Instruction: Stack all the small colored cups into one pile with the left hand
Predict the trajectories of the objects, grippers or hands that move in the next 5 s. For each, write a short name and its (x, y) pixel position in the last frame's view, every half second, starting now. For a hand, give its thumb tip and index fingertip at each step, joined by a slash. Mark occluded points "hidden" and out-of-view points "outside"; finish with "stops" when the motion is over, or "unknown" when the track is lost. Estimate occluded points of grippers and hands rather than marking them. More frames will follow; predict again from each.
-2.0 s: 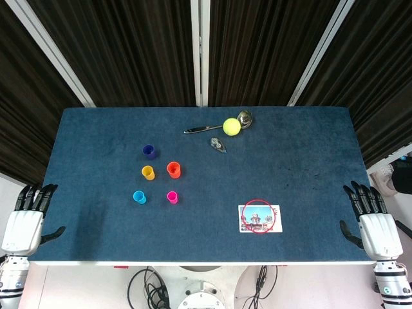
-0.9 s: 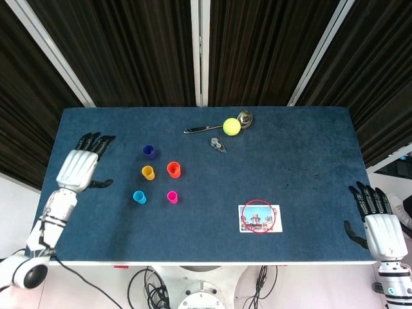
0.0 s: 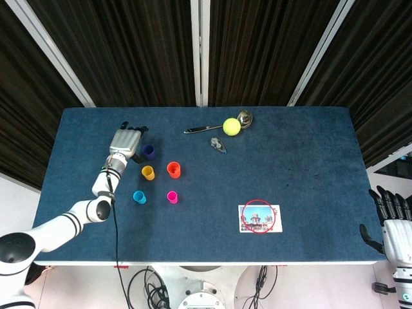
dark blue cup: (149, 152) (149, 152) (149, 151) (162, 144) (171, 159) (172, 163) (173, 168) stops
left robot hand: (142, 162)/(147, 129) (147, 160)/(154, 136) (145, 158)/(151, 140) (158, 153)/(163, 135) (166, 166)/(173, 147) (166, 171)/(174, 152) (167, 177)/(177, 150) (161, 177)/(172, 145) (147, 183)/(157, 153) (143, 183)/(151, 158) (148, 182)/(153, 164)

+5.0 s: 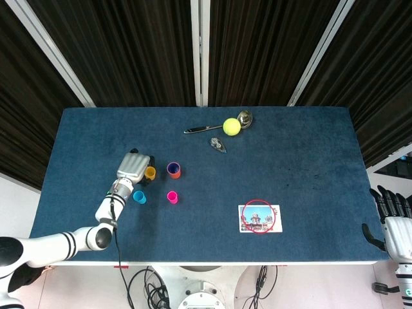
yellow cup: (150, 173) (153, 169) (164, 163) (170, 166) (173, 169) stops
light blue cup: (140, 197) (140, 197) (140, 197) (140, 197) (140, 197) (140, 197) (140, 197) (140, 197) (140, 198) (146, 191) (161, 172)
left robot hand: (148, 182)/(153, 164) (153, 176)/(154, 160) (165, 171)/(165, 154) (171, 173)/(171, 157) (169, 179)/(174, 146) (147, 200)/(153, 162) (141, 211)/(146, 177) (139, 209)/(143, 185) (139, 207)/(142, 189) (145, 199)/(147, 182) (163, 180)/(162, 164)

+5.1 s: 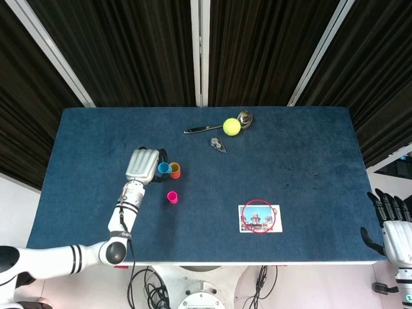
light blue cup: (165, 168) (171, 164) (172, 168) stops
pink cup: (173, 197) (173, 197) (173, 197) (173, 197) (173, 197) (173, 197) (173, 196) (174, 187) (171, 168) stops
left robot hand: (167, 176)/(165, 160) (174, 171)/(172, 156) (174, 178)/(176, 157) (176, 189)/(184, 160) (167, 208)/(176, 182) (168, 207)/(177, 187) (172, 204)/(178, 187) (174, 195)/(178, 178) (173, 176)/(174, 159) (172, 174)/(172, 155) (168, 176)/(171, 145)

